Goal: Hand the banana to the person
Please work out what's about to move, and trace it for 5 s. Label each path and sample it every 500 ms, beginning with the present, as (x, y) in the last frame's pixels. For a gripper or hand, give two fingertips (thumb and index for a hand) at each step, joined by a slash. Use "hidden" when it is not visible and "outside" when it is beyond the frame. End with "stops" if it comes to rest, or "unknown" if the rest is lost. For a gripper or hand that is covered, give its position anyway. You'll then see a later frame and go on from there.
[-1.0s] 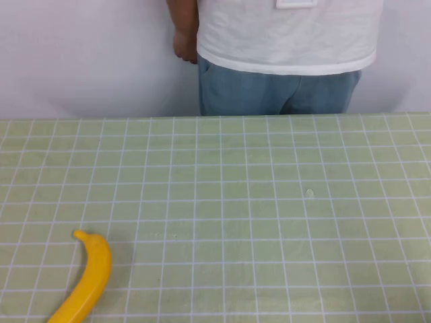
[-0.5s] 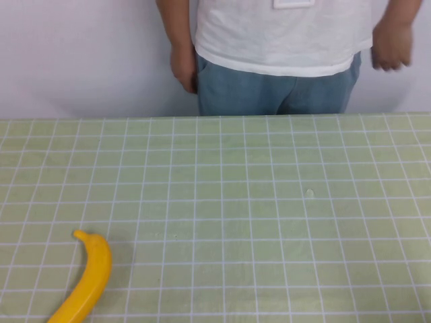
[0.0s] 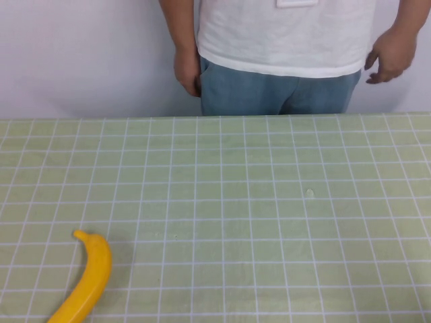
yellow banana: (87, 286) (87, 286) (87, 286) (87, 286) (87, 286) (87, 286) (84, 288) (77, 293) (70, 239) (102, 149) (183, 125)
human hand on the left: (199, 96)/(199, 93) (199, 96)/(200, 94) (199, 96)/(200, 94) (199, 96)/(200, 94) (199, 96)/(200, 94) (199, 96)/(200, 94) (199, 96)/(200, 93) (199, 96)/(200, 92) (189, 127)/(235, 167) (185, 139)/(240, 191) (186, 138)/(242, 187)
human hand on the right: (366, 69)/(366, 82) (360, 74)/(358, 86) (362, 72)/(361, 84) (361, 72)/(360, 84) (361, 73)/(359, 85) (360, 73)/(358, 85) (360, 74)/(358, 86) (359, 75)/(356, 87) (362, 72)/(359, 85) (367, 66)/(366, 78) (368, 65)/(364, 79)
robot's left gripper: outside outside outside outside outside/(35, 241) (47, 267)/(80, 277) (53, 298)/(86, 305) outside (60, 260)/(78, 266) (68, 163)/(85, 176) (153, 125)/(156, 145)

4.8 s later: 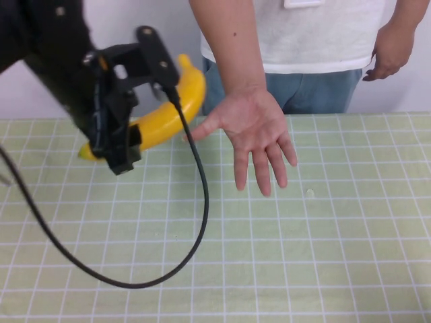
yellow banana: (155, 122) (226, 128) (227, 132) (227, 134) (225, 133) (223, 133) (221, 133) (220, 133) (219, 133) (218, 132) (222, 133)
human hand on the left: (185, 139)/(240, 189) (189, 137)/(244, 185) (201, 132)/(244, 157) (211, 128)/(244, 134) (214, 129)/(245, 130) (212, 129)/(243, 130) stops
robot's left gripper: (125, 137)/(131, 157) (193, 136)/(194, 155) (197, 146)/(198, 164) (197, 145)/(199, 163) (187, 111)/(197, 143) (125, 78)/(126, 80) (69, 199)/(69, 200) (62, 191)/(62, 191) outside outside outside

